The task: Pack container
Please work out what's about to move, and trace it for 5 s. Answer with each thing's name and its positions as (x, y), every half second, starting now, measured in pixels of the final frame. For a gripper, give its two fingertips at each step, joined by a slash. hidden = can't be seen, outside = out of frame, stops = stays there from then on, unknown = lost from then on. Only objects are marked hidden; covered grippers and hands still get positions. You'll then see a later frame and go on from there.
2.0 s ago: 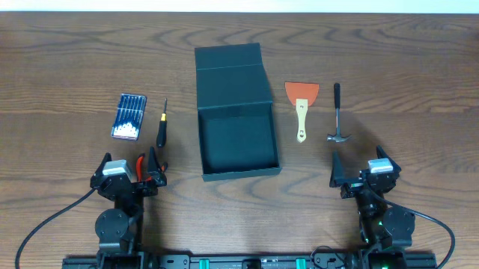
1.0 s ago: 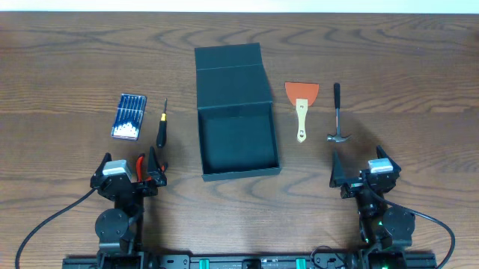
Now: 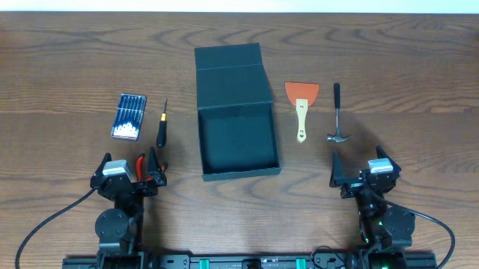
robot's right gripper: (335, 152)/(376, 146) (335, 152)/(376, 146) (348, 136)/(392, 134) (349, 90)/(392, 84) (332, 104)/(368, 100) (327, 132)/(359, 130) (327, 141)/(360, 139) (329, 146)/(361, 144) (328, 141)/(361, 141) (323, 135)/(355, 138) (323, 133)/(355, 136)

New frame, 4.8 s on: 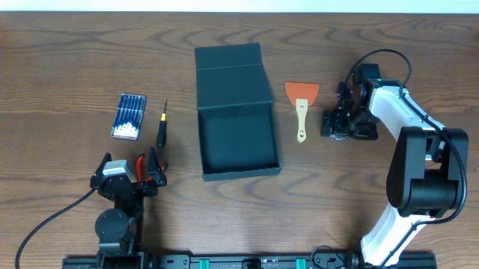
small claw hammer with black handle: (341, 112) (341, 112) (341, 112) (341, 112) (341, 112) (340, 112) (340, 112) (339, 105) (337, 80) (294, 74) (241, 99)
robot's right gripper: (323, 133)/(355, 137) (324, 133)/(356, 136) (325, 134)/(357, 137) (326, 135)/(357, 137) (328, 136)/(356, 138) (331, 137)/(353, 138) (332, 137)/(352, 138) (330, 133)/(350, 134) (333, 107)/(354, 108) (291, 94)/(313, 87) (238, 140)/(255, 123)

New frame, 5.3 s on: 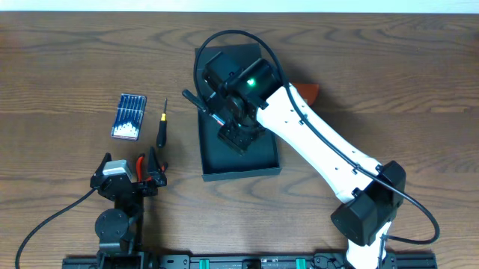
small claw hammer with black handle: (216, 118) (232, 135) (238, 140) (241, 143) stops
orange scraper with wooden handle: (302, 109) (302, 109) (302, 109) (302, 109) (302, 109) (302, 109) (302, 109) (302, 109) (303, 109) (306, 107) (309, 92)
robot's right gripper: (235, 150)/(250, 132) (246, 166)/(262, 150) (252, 166)/(268, 152) (249, 168)/(269, 150) (235, 127)/(261, 110) (305, 93)/(337, 93) (297, 129)/(325, 131) (292, 122)/(319, 126) (290, 125)/(317, 129) (302, 125)/(304, 126) (311, 93)/(314, 93)

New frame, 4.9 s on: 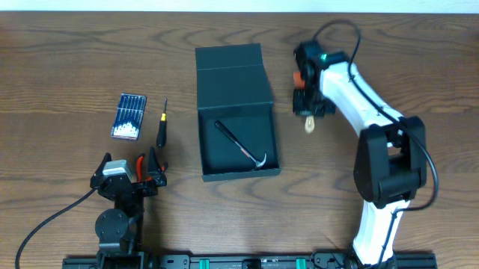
orange scraper with wooden handle: (310, 99) (303, 61) (268, 106) (245, 134) (241, 136) (244, 140) stops
robot's left gripper: (111, 154)/(151, 148) (111, 154)/(151, 148) (111, 154)/(151, 148) (111, 154)/(151, 148) (111, 154)/(151, 148) (111, 154)/(151, 148) (111, 154)/(151, 148) (111, 154)/(151, 148) (115, 152)/(155, 148) (109, 135)/(153, 136) (116, 108)/(156, 116)
robot's right gripper: (309, 111)/(312, 111) (302, 88)/(306, 88) (261, 131)/(264, 129) (259, 158)/(262, 156) (253, 155)/(257, 152) (245, 164)/(265, 148) (239, 101)/(273, 85) (347, 63)/(391, 69) (352, 62)/(395, 69) stops

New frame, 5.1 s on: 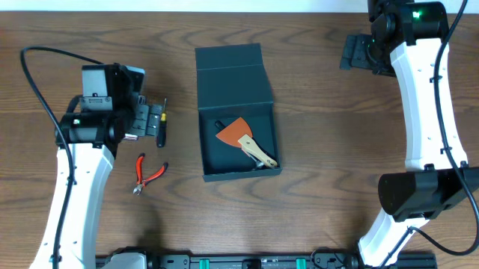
blue precision screwdriver case: (129, 117) (129, 117) (129, 117) (129, 117) (130, 117) (131, 114) (123, 95) (131, 82) (172, 103) (213, 124) (238, 139)
robot's left gripper: (109, 106)/(150, 114) (106, 121)/(142, 125) (111, 116)/(144, 121) (116, 120)/(148, 125) (120, 119)/(146, 124) (123, 120)/(142, 123) (114, 99)/(135, 103) (115, 70)/(140, 77) (187, 96)/(207, 111) (222, 127)/(238, 144) (228, 137)/(242, 153)

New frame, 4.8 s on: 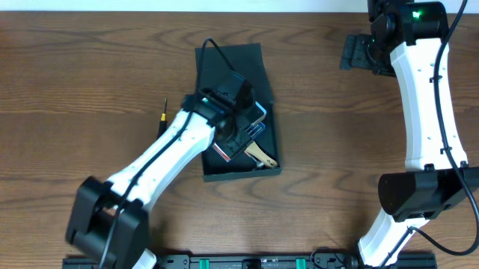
black and yellow screwdriver: (162, 124) (162, 124) (162, 124) hidden (162, 124) (162, 124) (162, 122) (159, 113) hidden hidden hidden
robot's left gripper: (228, 132)/(242, 148) (228, 140)/(242, 155) (227, 128)/(244, 145) (209, 109)/(226, 123) (140, 108)/(167, 110) (149, 140)/(173, 140) (159, 138)/(168, 138) (150, 111)/(158, 111) (157, 96)/(165, 97) (202, 104)/(207, 105) (228, 117)/(232, 119)

